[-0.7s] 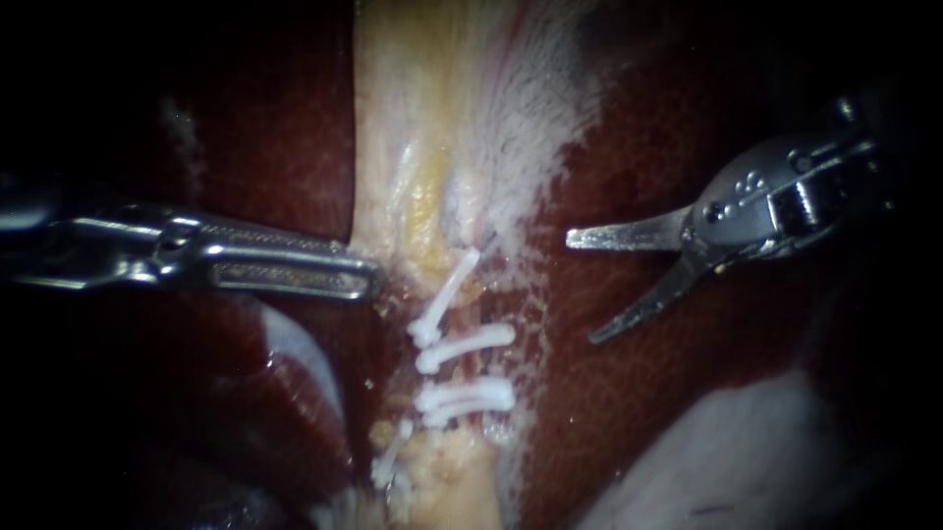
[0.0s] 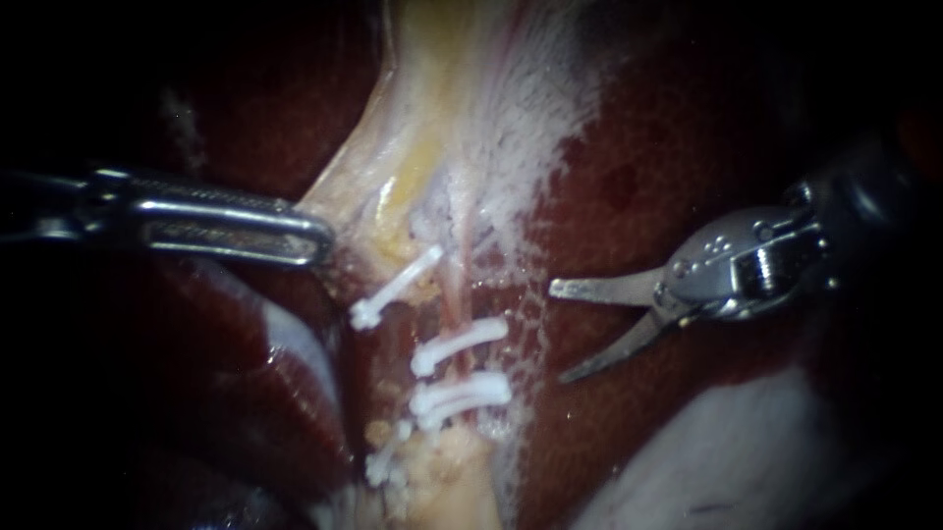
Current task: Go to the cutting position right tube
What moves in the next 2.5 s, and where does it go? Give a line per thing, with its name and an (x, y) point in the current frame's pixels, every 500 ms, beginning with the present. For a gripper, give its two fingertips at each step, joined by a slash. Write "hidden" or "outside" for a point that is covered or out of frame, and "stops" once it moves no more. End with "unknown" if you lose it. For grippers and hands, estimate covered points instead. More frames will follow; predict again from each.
left gripper: (332, 237)/(326, 258) (303, 234)/(296, 256) stops
right gripper: (551, 289)/(561, 380) (492, 326)/(504, 404) (455, 359)/(466, 407) (432, 382)/(441, 403) (416, 389)/(422, 407) (413, 390)/(417, 408)

